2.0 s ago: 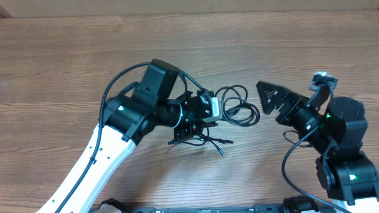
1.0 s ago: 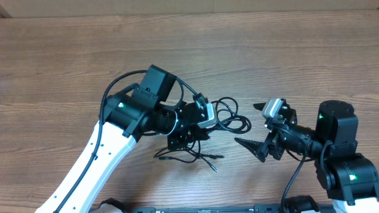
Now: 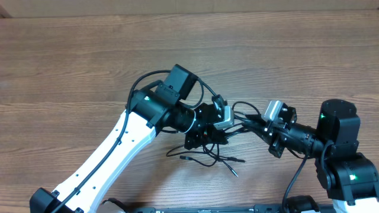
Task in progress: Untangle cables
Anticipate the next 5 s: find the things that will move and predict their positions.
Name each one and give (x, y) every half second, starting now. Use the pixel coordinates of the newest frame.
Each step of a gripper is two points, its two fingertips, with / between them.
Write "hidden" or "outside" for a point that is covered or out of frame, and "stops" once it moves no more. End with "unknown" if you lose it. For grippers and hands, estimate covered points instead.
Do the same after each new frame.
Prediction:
black cable with silver plug: (226, 137) (235, 134) (244, 124) (240, 126) (235, 128) (232, 130) (230, 131) (228, 135) (236, 128) (240, 121) (230, 115)
black cable with dark USB plug: (230, 133) (239, 131) (248, 122) (244, 124) (239, 126) (236, 127) (235, 129) (233, 133) (241, 125) (245, 119) (235, 113)
thin black cable with black plugs: (225, 138) (234, 135) (243, 126) (239, 127) (234, 131) (232, 132) (230, 133) (227, 137) (235, 130) (239, 123) (231, 117)
robot's left gripper: (227, 141)/(227, 142) (226, 127)/(227, 151) (222, 122)/(226, 153) (232, 117)/(223, 154) (240, 121)/(227, 158) (237, 123)/(226, 157) (231, 140)/(231, 142) (228, 141)/(228, 142) (232, 121)/(232, 121) (238, 105)/(238, 106) (230, 104)/(230, 104)
robot's right gripper: (243, 122)/(245, 118) (246, 121)/(246, 121) (263, 107)/(263, 107) (253, 111)/(253, 111) (243, 114)/(243, 114) (241, 116)/(241, 116) (238, 119)/(238, 119) (248, 120)/(248, 120) (267, 123)/(267, 123) (271, 119)/(271, 119) (269, 120)/(272, 121)

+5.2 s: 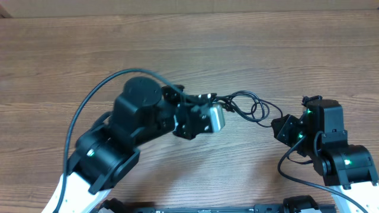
black cable with silver plug: (224, 112) (218, 112) (213, 121) (214, 129) (221, 134) (219, 114) (199, 103) (211, 106) (225, 109) (231, 112) (235, 112)
black cable with dark USB plug: (229, 111) (223, 110) (217, 120) (218, 127) (224, 133) (223, 120) (208, 103) (219, 105) (234, 108) (238, 110) (240, 111)
thin black cable with black plugs: (226, 115) (220, 115) (212, 123) (212, 130) (220, 138) (218, 124) (202, 109) (214, 110) (229, 113) (234, 115) (237, 116)
robot's left gripper: (215, 98)/(215, 98) (207, 107)/(208, 107) (198, 123)/(198, 124) (205, 126)/(205, 126) (221, 133)/(221, 133) (209, 104)/(210, 105) (193, 90)/(193, 90) (207, 97)/(207, 97) (227, 101)/(227, 101) (233, 109)/(234, 109) (236, 114)/(237, 116)
robot's right gripper: (275, 124)/(279, 126) (265, 119)/(270, 122) (259, 107)/(267, 109) (249, 113)/(257, 112) (252, 131)/(259, 132) (263, 117)/(273, 122) (257, 107)/(278, 117) (248, 100)/(266, 112) (249, 93)/(263, 108) (254, 84)/(263, 96) (260, 89)/(260, 89)

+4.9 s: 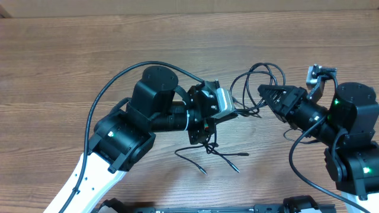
black cable with silver plug: (234, 112) (240, 112) (244, 118) (236, 137) (231, 145) (230, 147) (231, 139) (229, 144) (230, 140) (222, 127) (212, 112)
black cable with dark USB plug: (239, 111) (245, 110) (249, 114) (237, 132) (232, 140) (231, 142) (233, 135) (230, 139) (233, 135) (224, 121) (213, 105)
thin black cable with black plugs: (236, 116) (242, 115) (250, 120) (239, 137) (234, 143) (233, 145) (235, 138) (233, 143) (235, 139) (226, 125) (215, 109)
robot's left gripper: (236, 114)/(236, 114) (233, 96)/(241, 138) (213, 81)/(227, 120) (211, 80)/(226, 118) (216, 74)/(232, 110) (233, 81)/(239, 119) (236, 97)/(237, 105) (235, 85)/(246, 116) (248, 99)/(250, 105) (244, 93)/(244, 93) (199, 73)/(199, 73)
robot's right gripper: (260, 89)/(260, 89) (262, 88)/(262, 88) (250, 95)/(250, 95) (238, 119)/(238, 119) (239, 133)/(239, 133) (239, 137)/(239, 137) (240, 137)/(240, 137) (240, 135)/(240, 135) (240, 136)/(240, 136) (238, 131)/(238, 131) (241, 104)/(253, 94)

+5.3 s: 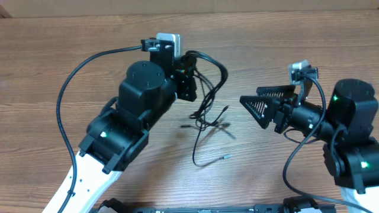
black cable with silver plug: (206, 104) (219, 105) (221, 106) (229, 104) (247, 101) (264, 98) (266, 90) (272, 89) (264, 87) (256, 84) (249, 83)
black cable with dark USB plug: (207, 96) (221, 98) (223, 98) (231, 98) (248, 99) (265, 101) (267, 95) (273, 94) (272, 94) (268, 91) (262, 89)
thin black cable with black plugs: (208, 100) (222, 101) (225, 101) (233, 100) (251, 99) (269, 98) (278, 84) (280, 81) (276, 82) (271, 83) (265, 84)
robot's left gripper: (196, 58)/(196, 58) (219, 65)/(219, 65) (211, 60)/(212, 60) (226, 69)/(226, 69) (238, 78)/(238, 78) (237, 91)/(237, 92) (202, 88)/(203, 88) (197, 86)/(200, 88) (194, 82)/(220, 96) (205, 100)/(240, 103) (216, 108)/(249, 103)
robot's right gripper: (242, 98)/(256, 90) (241, 92)/(255, 87) (240, 96)/(253, 91) (237, 92)/(250, 84) (265, 77)/(286, 82) (289, 72)/(315, 85) (294, 72)/(320, 87) (300, 80)/(300, 80) (284, 80)/(284, 80) (278, 75)/(278, 75) (263, 71)/(263, 71)

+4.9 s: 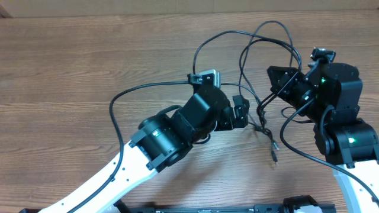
black cable with silver plug: (252, 82) (244, 89) (246, 96) (236, 96) (219, 104) (228, 112) (228, 115) (227, 125) (231, 129) stops
black cable with dark USB plug: (265, 88) (255, 94) (255, 98) (246, 99) (228, 98) (234, 101) (230, 103) (220, 124) stops
thin black cable with black plugs: (268, 83) (260, 88) (262, 92) (253, 95) (246, 104) (243, 106) (238, 109) (239, 134) (243, 137) stops
robot's left gripper: (215, 107)/(248, 103) (215, 106)/(246, 98) (216, 103)/(247, 94) (198, 100)/(228, 91) (165, 86)/(191, 81) (171, 77)/(200, 84) (162, 73)/(195, 82) (147, 79)/(183, 87) (146, 82)/(182, 91) (149, 86)/(183, 94) (150, 87)/(184, 95)
robot's right gripper: (268, 70)/(268, 70) (261, 75)/(261, 75) (255, 79)/(255, 79) (252, 83)/(252, 83) (255, 80)/(255, 80) (253, 80)/(253, 80) (235, 85)/(236, 85) (258, 104)/(280, 111) (272, 103)/(303, 114) (262, 106)/(291, 117) (256, 109)/(285, 118)

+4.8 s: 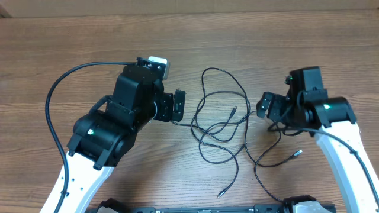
black cable with silver plug: (231, 129) (231, 129) (231, 129) (231, 129) (231, 129) (231, 129) (232, 128) (233, 126) (236, 122) stops
black cable with dark USB plug: (221, 125) (221, 125) (221, 125) (221, 125) (221, 125) (221, 125) (222, 124) (223, 121) (226, 117) (227, 113) (227, 113)
thin black cable with black plugs: (243, 137) (243, 137) (243, 137) (243, 137) (243, 137) (242, 138) (246, 117) (253, 80) (271, 51) (294, 62) (321, 66)
robot's left gripper: (149, 86)/(184, 94) (152, 88)/(186, 95) (157, 90)/(188, 96) stops
robot's right gripper: (259, 107)/(288, 117) (257, 114)/(284, 121) (255, 110)/(282, 110) (252, 120)/(274, 119) (252, 118)/(273, 117) (254, 120)/(271, 120) (262, 120)/(262, 120) (272, 72)/(272, 72) (306, 5)/(306, 5) outside outside

